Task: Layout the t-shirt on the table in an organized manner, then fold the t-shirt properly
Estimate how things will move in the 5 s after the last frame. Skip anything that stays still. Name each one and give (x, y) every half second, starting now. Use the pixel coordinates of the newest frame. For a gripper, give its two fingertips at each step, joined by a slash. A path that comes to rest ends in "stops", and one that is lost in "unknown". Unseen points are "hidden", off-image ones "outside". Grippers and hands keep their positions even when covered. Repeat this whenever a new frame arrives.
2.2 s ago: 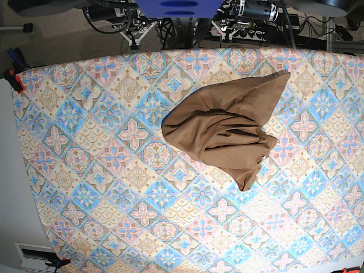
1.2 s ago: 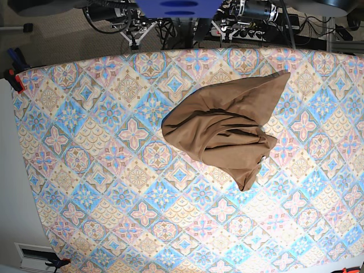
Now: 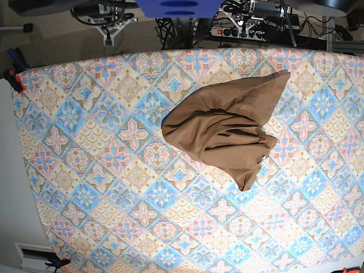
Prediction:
robot's left gripper: (237, 18)/(237, 18) (242, 10)/(242, 10) (262, 12)/(262, 12) (271, 28)/(270, 28) (266, 40)/(265, 40) (271, 75)/(271, 75) (306, 108)/(305, 108) (295, 127)/(295, 127) (291, 136)/(277, 139) (292, 143)/(279, 146) (274, 150)/(262, 152)
robot's right gripper: (114, 20)/(114, 20) (110, 8)/(110, 8) (94, 5)/(94, 5) (86, 10)/(86, 10) (79, 22)/(78, 22) (91, 57)/(90, 57) (140, 73)/(140, 73) (148, 96)/(147, 96) (140, 97)/(140, 97) stops

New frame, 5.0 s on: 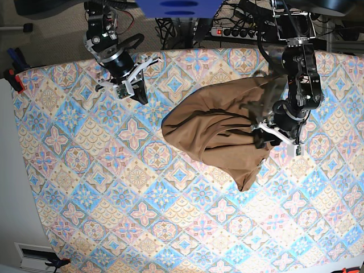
brown t-shirt: (227, 124) (218, 129) (208, 133) (202, 136) (199, 138) (196, 140) stops
robot's left gripper: (274, 150)/(262, 152) (240, 164)/(239, 164) (128, 186)/(127, 185) (93, 197)/(90, 193) (78, 176)/(70, 163) (189, 190)/(177, 182) (272, 157)/(259, 153) (277, 143)/(264, 141) stops
robot's right gripper: (140, 96)/(140, 97) (140, 97)/(140, 97) (140, 96)/(140, 96) (142, 95)/(142, 95) (141, 96)/(140, 96) (123, 111)/(120, 111) (134, 130)/(121, 136) (158, 146)/(147, 155) (157, 161)/(148, 171) (164, 156)/(154, 166) (167, 146)/(158, 156)

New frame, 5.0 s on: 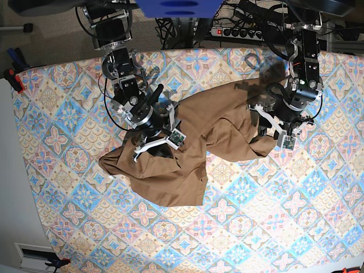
brown t-shirt: (195, 141) (190, 141) (175, 139) (162, 138) (162, 138) (162, 138) (162, 138) (159, 154) (161, 189) (164, 219) (173, 236)
robot's left gripper: (275, 143)/(262, 141) (271, 141)/(258, 139) (265, 139)/(252, 136) (243, 126)/(229, 120) (244, 111)/(225, 106) (238, 114)/(219, 109) (223, 110)/(222, 109) (235, 162)/(234, 162) (248, 229)/(246, 229) outside outside
robot's right gripper: (167, 146)/(158, 156) (142, 163)/(141, 163) (93, 129)/(92, 129) (81, 114)/(80, 114) (82, 108)/(82, 108) (82, 109)/(81, 109) (82, 109)/(82, 109) (75, 142)/(75, 142) (52, 216)/(52, 216) (70, 261)/(70, 261) outside

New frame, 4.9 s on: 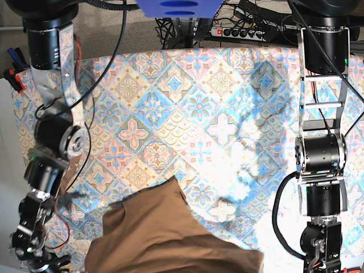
brown t-shirt: (162, 239) (194, 229) (206, 216) (233, 178) (251, 143) (255, 135) (258, 130) (244, 130) (224, 132) (201, 129) (195, 122)
robot's left gripper: outside outside (261, 232)/(260, 232) (287, 115)/(286, 114) (298, 68)/(297, 68) (310, 56)/(309, 56) (321, 55)/(320, 54) (320, 59)/(319, 58) (313, 77)/(312, 76) (303, 91)/(303, 90) (299, 91)/(298, 90)
robot's right gripper: outside outside (70, 265)/(70, 265) (121, 213)/(115, 216) (180, 194)/(171, 203) (209, 166)/(202, 176) (216, 146)/(210, 156) (214, 142)/(214, 143) (164, 175)/(163, 175) (110, 117)/(109, 117) (110, 144)/(97, 149)

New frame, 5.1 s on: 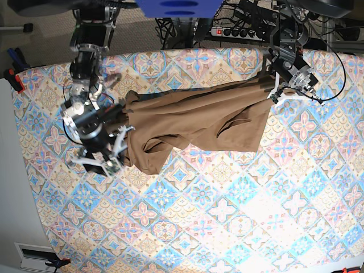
brown t-shirt: (193, 121) (192, 121) (192, 121) (192, 121) (192, 121) (192, 121) (192, 121) (193, 128) (193, 139) (177, 186) (171, 229)
robot's left gripper: (299, 90)/(298, 89) (299, 90)/(298, 89) (297, 89)/(297, 88) (297, 89)/(296, 88) (297, 88)/(296, 87) (297, 88)/(296, 88) (297, 89)/(296, 88) (296, 92)/(295, 92) (296, 166)/(295, 165) (275, 259)/(274, 259) outside
robot's right gripper: (113, 158)/(100, 165) (172, 153)/(164, 165) (173, 133)/(166, 144) (171, 134)/(164, 145) (168, 143)/(161, 154) (165, 139)/(158, 150) (166, 137)/(161, 145) (149, 157)/(149, 157) (118, 183)/(117, 184) (71, 239)/(71, 239) (62, 261)/(61, 261)

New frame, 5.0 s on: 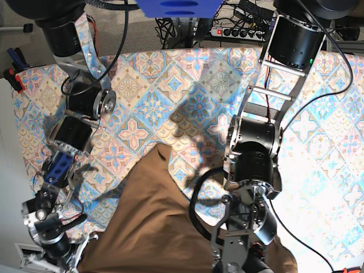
brown t-shirt: (171, 229) (165, 223) (159, 217) (159, 187) (159, 156) (156, 143) (152, 134) stops
robot's left gripper: outside outside (252, 242)/(251, 241) (234, 164)/(233, 163) (235, 114)/(235, 113) (237, 97)/(237, 96) (238, 87)/(238, 86) (241, 96)/(237, 87) (233, 99)/(229, 90) (238, 117)/(231, 110) (267, 113)/(259, 107)
robot's right gripper: (62, 261)/(61, 261) outside (57, 248)/(56, 248) (66, 191)/(65, 191) (72, 125)/(72, 125) (75, 102)/(74, 102) (66, 86)/(65, 86) (60, 92)/(54, 91) (62, 92)/(56, 91) (61, 133)/(48, 132) (59, 137)/(47, 135)

